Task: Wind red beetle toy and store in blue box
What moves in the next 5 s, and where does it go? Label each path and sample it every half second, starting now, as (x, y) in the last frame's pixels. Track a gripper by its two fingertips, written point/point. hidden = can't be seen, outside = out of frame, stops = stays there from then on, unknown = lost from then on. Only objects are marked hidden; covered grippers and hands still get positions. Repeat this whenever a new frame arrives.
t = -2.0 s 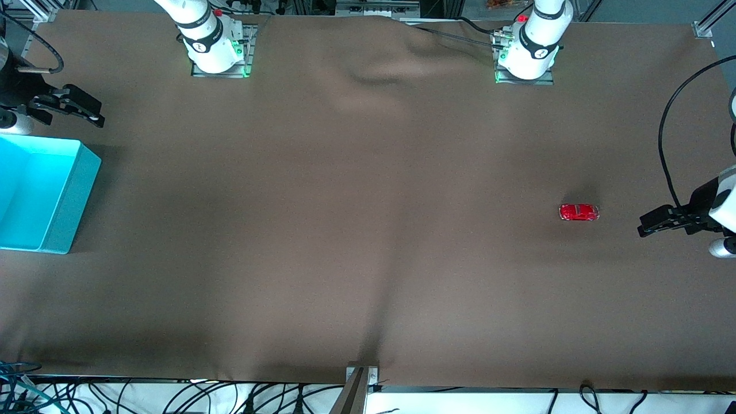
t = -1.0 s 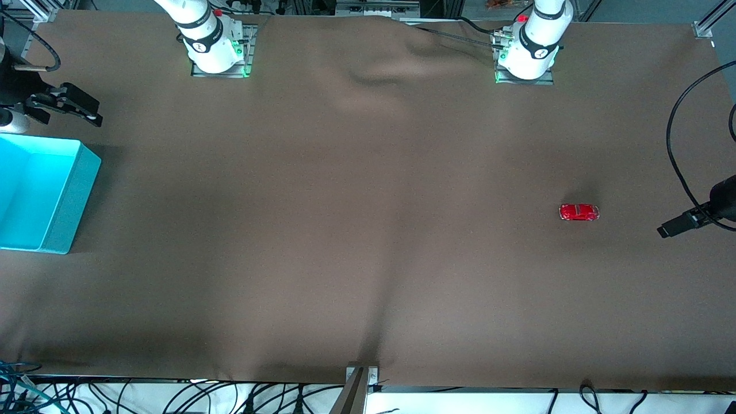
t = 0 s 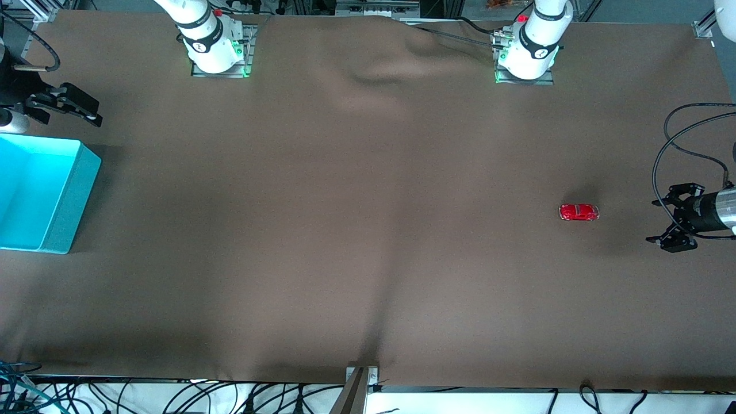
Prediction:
red beetle toy car: (578, 213) (578, 213) (578, 213) (578, 213) (578, 212) (554, 217) (530, 221) (525, 223) (535, 226) (553, 227) (566, 227)
robot's left gripper: (648, 239)/(653, 206) (617, 243)/(617, 211) (586, 235)/(585, 205) (580, 225)/(579, 198) (580, 218)/(579, 205) (557, 225)/(555, 211) (527, 230)/(526, 216) (525, 232)/(524, 219) (536, 234)/(535, 220) (555, 234)/(554, 221) (569, 234)/(568, 220)

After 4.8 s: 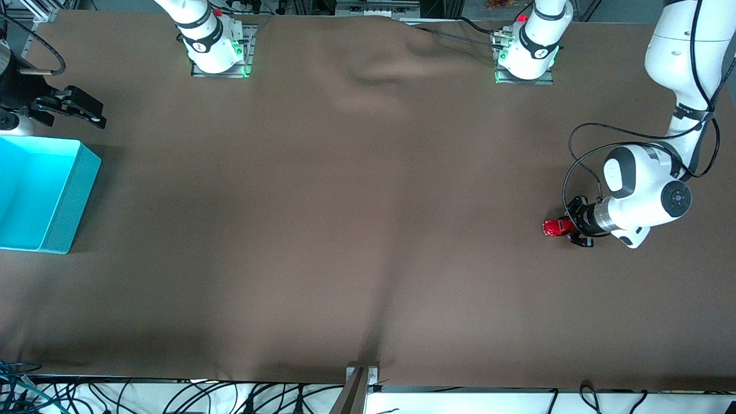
red beetle toy car: (562, 227) (570, 227) (573, 227) (576, 227) (535, 225) (397, 214) (243, 204) (140, 200) (111, 200) stops
robot's left gripper: (564, 234)/(562, 220) (572, 234)/(571, 220) (574, 234)/(573, 220) (578, 234)/(577, 220) (593, 246)/(590, 220) (597, 247)/(593, 220) (595, 247)/(591, 221) (605, 254)/(604, 226) (627, 272)/(637, 243) (646, 260)/(673, 239) (651, 243)/(687, 227)

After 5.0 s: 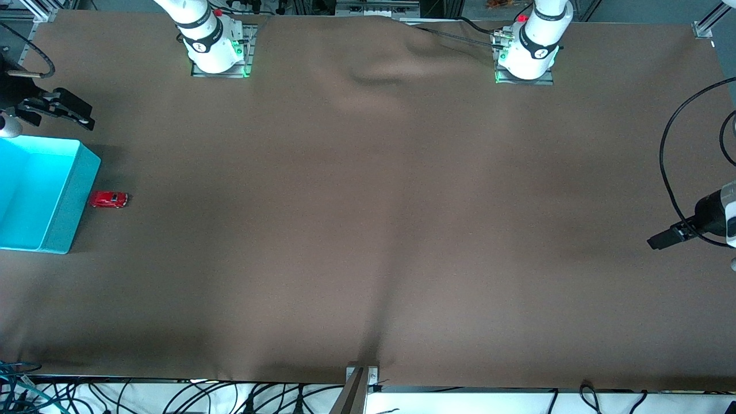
robot's left gripper: (651, 243)/(687, 227) (648, 226)/(687, 213) (649, 226)/(688, 212) (654, 225)/(693, 212) (654, 225)/(693, 213) (654, 224)/(694, 213) (652, 223)/(693, 215) stops
robot's right gripper: (45, 124)/(93, 128) outside/(40, 137) outside/(12, 153) outside/(6, 166) (24, 151)/(35, 184) (54, 156)/(62, 187) (70, 160)/(79, 190) (81, 174)/(89, 203) (97, 190)/(101, 219) stops

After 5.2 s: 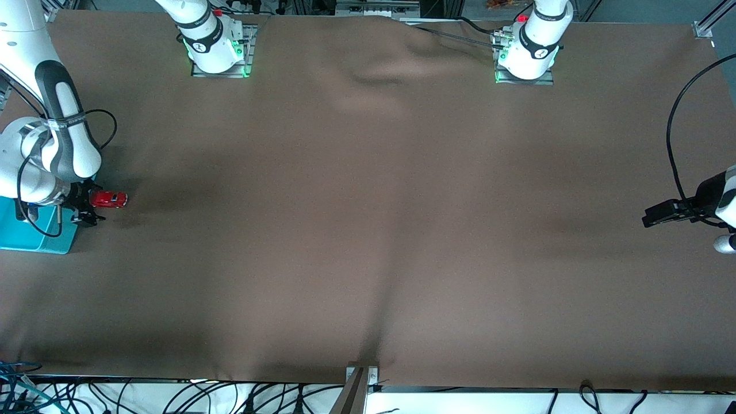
red beetle toy car: (109, 200) (109, 200) (111, 204) (114, 207) (111, 201) (109, 190) (84, 179) (57, 171) (29, 162) (13, 152) (7, 147)
robot's right gripper: (102, 190)/(105, 218) (105, 191)/(108, 218) (107, 199)/(109, 212) (112, 201)/(113, 214) (110, 196)/(113, 210) (105, 185)/(111, 198) (77, 178)/(88, 190) (51, 172)/(65, 182) (24, 161)/(40, 168) (8, 151)/(24, 154) outside/(10, 147)

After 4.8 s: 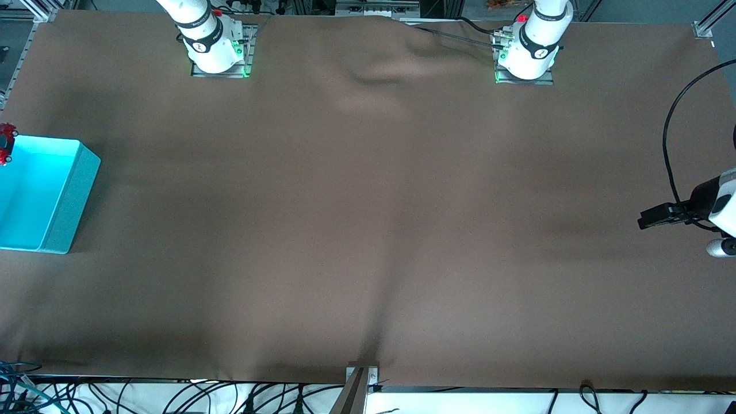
red beetle toy car: (3, 145) (11, 150) (17, 155) (15, 163) (9, 177) (13, 185) (22, 187) (30, 187) stops
robot's right gripper: outside/(15, 148) outside/(15, 151) (18, 158)/(33, 160) (7, 166)/(22, 168) (4, 179)/(20, 181) (9, 189)/(25, 191) (19, 188)/(34, 191) (27, 187)/(42, 191) (20, 186)/(48, 193) (13, 183)/(39, 191) (9, 176)/(35, 184)

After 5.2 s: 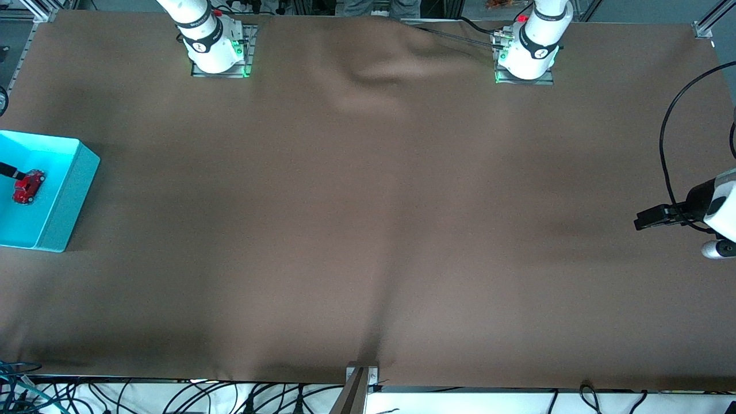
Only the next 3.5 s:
robot's right gripper: outside/(27, 177) outside/(15, 159) outside/(17, 146) outside/(20, 127) outside/(21, 101) (22, 104)/(62, 109) (53, 120)/(94, 128) (69, 126)/(110, 134)

